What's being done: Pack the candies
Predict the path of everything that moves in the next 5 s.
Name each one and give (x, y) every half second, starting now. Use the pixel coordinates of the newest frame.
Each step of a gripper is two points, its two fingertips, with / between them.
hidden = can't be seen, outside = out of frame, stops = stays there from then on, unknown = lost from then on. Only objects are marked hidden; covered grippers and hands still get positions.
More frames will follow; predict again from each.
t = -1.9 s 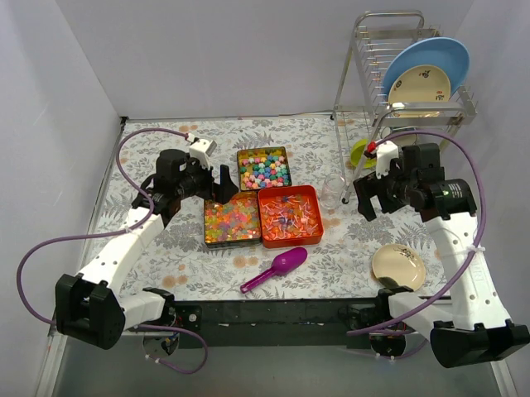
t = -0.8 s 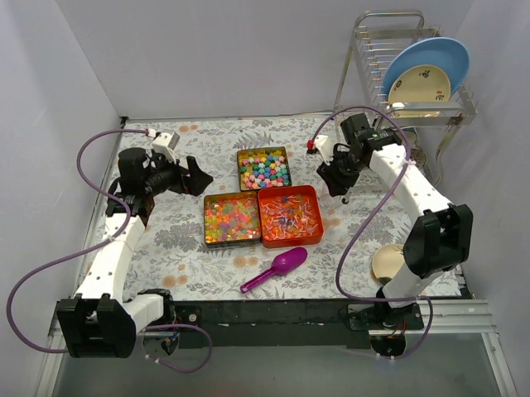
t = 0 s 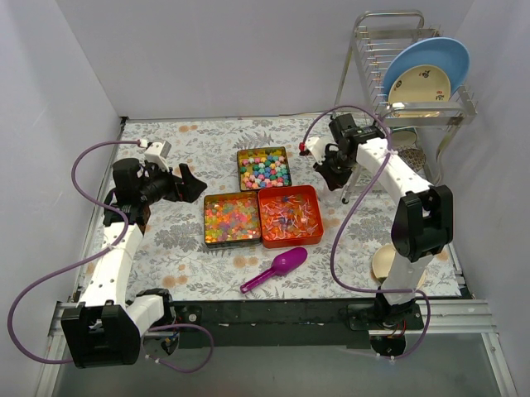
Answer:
purple plastic scoop: (277, 267) (277, 267) (277, 267) (277, 267) (277, 267) (277, 267) (277, 267) (277, 267) (277, 267) (280, 269) (278, 210)
clear jar: (333, 191) (272, 203) hidden hidden (218, 270) stops
robot's left gripper: (182, 179)/(206, 183) (180, 177)/(203, 176) (156, 151)/(182, 141) (134, 138)/(159, 125) (142, 140)/(167, 130) (151, 143)/(179, 150) (161, 154)/(185, 161) (155, 147)/(181, 150) (154, 143)/(179, 145) (153, 139)/(178, 142) (168, 139)/(186, 139)
robot's right gripper: (330, 188)/(330, 188) (273, 198)/(273, 198) (239, 262)/(239, 262) (222, 278)/(222, 278) (229, 280)/(219, 268) (276, 247)/(269, 230) (281, 268)/(274, 254) (270, 279)/(262, 266) (268, 286)/(259, 274) (262, 284)/(262, 283) (254, 223)/(254, 223)

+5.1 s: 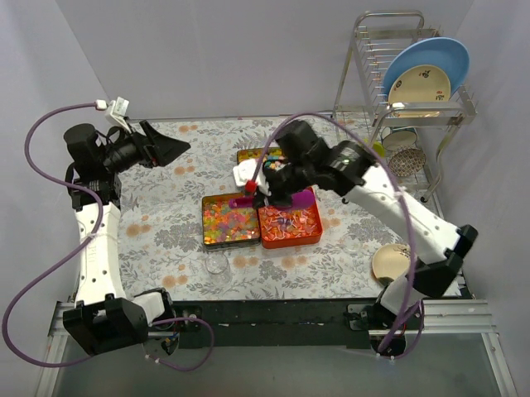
purple plastic scoop: (277, 201) (271, 134) (257, 126) (255, 128) (248, 136) (245, 138) (243, 139) (245, 139) (246, 152) (244, 161) (240, 180)
robot's left gripper: (173, 143)/(189, 143) (209, 158)/(211, 155) (221, 150)/(226, 163) (243, 136)/(247, 147) (247, 131)/(250, 142) (251, 135)/(253, 145) (251, 140)/(252, 144) (252, 144)/(252, 146) (246, 165)/(247, 166) (234, 172)/(235, 173) (223, 185)/(224, 186)
robot's right gripper: (252, 207)/(252, 207) (257, 120)/(257, 120) (244, 109)/(244, 109) (242, 114)/(242, 114) (234, 125)/(234, 125) (231, 127)/(231, 127) (230, 126)/(230, 126) (228, 129)/(228, 129) (277, 123)/(278, 104) (296, 108)/(301, 77) (302, 127)/(309, 100)

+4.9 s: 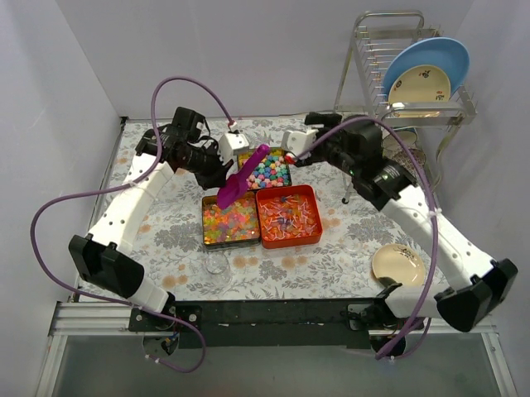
purple plastic scoop: (239, 179) (243, 182) (247, 185) (250, 189) (253, 193) (272, 193) (264, 191) (255, 181) (259, 186) stops
robot's left gripper: (225, 184)/(226, 186) (218, 184)/(219, 186) (231, 183)/(232, 185) (236, 183)/(237, 185) (231, 181)/(236, 191) (218, 182)/(234, 190) (229, 182)/(233, 181) (235, 185)/(235, 184) (240, 186)/(240, 185) stops
robot's right gripper: (304, 137)/(312, 111) (291, 173)/(289, 142) (277, 188)/(275, 161) (269, 186)/(268, 172) (273, 188)/(272, 180) (293, 192)/(295, 183) (285, 188)/(286, 180) (276, 176)/(277, 168) (283, 188)/(284, 174) (286, 195)/(287, 176) (284, 198)/(285, 181)

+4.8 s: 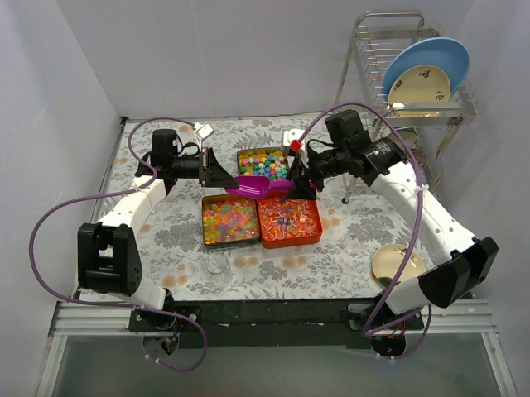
purple plastic scoop: (259, 186) (259, 186) (262, 191) (295, 181) (312, 182) (313, 191) (315, 196) (317, 201) (310, 217) (302, 228) (304, 230)
red tin of lollipops: (289, 216) (289, 216) (289, 216) (289, 216) (289, 216) (291, 217) (294, 217) (296, 218) (299, 219) (299, 223) (299, 224)
robot's left gripper: (239, 184)/(240, 184) (239, 184)/(240, 184) (237, 178)/(239, 178) (207, 179)/(216, 178) (198, 206)/(199, 205) (203, 222)/(204, 221) (210, 227)/(211, 226) (211, 227)/(211, 227) (213, 227)/(214, 227) (213, 222)/(214, 222) (213, 218)/(213, 217)
robot's right gripper: (285, 196)/(286, 178) (282, 195)/(282, 182) (284, 195)/(284, 187) (315, 176)/(315, 169) (328, 183)/(325, 176) (322, 186)/(317, 180) (326, 193)/(321, 187) (333, 198)/(330, 192) (326, 210)/(322, 204) (319, 226)/(316, 220) (318, 232)/(316, 226)

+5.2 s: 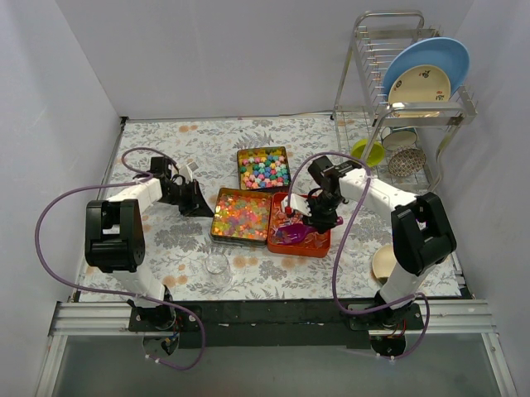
purple plastic scoop: (304, 231) (302, 229) (303, 228) (300, 228) (298, 229) (304, 227) (301, 218) (279, 197) (250, 223) (255, 244) (245, 248)
robot's left gripper: (214, 215)/(214, 215) (212, 213)/(213, 212) (214, 217)/(215, 216) (208, 215)/(210, 213) (203, 214)/(206, 212) (202, 214)/(205, 211) (193, 208)/(197, 205) (183, 197)/(188, 194) (183, 203)/(183, 203) stops
robot's right gripper: (319, 232)/(317, 226) (314, 233)/(312, 225) (307, 231)/(305, 224) (305, 231)/(304, 224) (304, 232)/(303, 224) (310, 231)/(311, 224) (310, 227)/(313, 219) (288, 196)/(288, 187) (258, 228)/(254, 220) (262, 240)/(258, 233) (258, 240)/(252, 232)

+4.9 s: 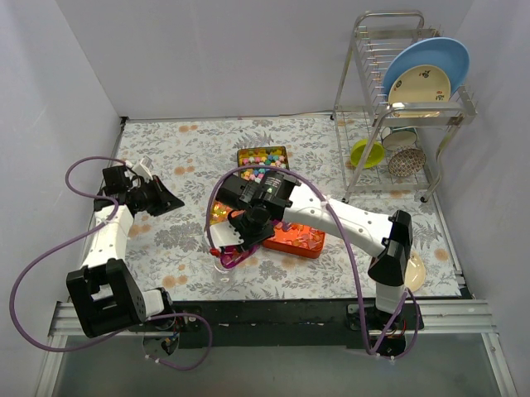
purple plastic scoop: (246, 247) (239, 249) (251, 214) (247, 191) (250, 183) (246, 179) (242, 179) (243, 178) (245, 177) (247, 181) (260, 176)
robot's left gripper: (182, 203)/(183, 203) (183, 202)/(186, 200) (194, 194)/(195, 194) (215, 191)/(215, 191) (207, 183)/(210, 178) (212, 187)/(214, 181) (216, 186)/(216, 185) (217, 186)/(217, 185) (217, 185)/(217, 184) (218, 184)/(219, 179) (198, 208)/(201, 202)
robot's right gripper: (258, 240)/(253, 232) (256, 234)/(250, 227) (264, 208)/(261, 200) (254, 194)/(253, 185) (256, 185)/(255, 177) (251, 181)/(251, 173) (246, 182)/(246, 174) (248, 184)/(248, 175) (251, 186)/(250, 176) (256, 185)/(255, 178) (275, 175)/(272, 168)

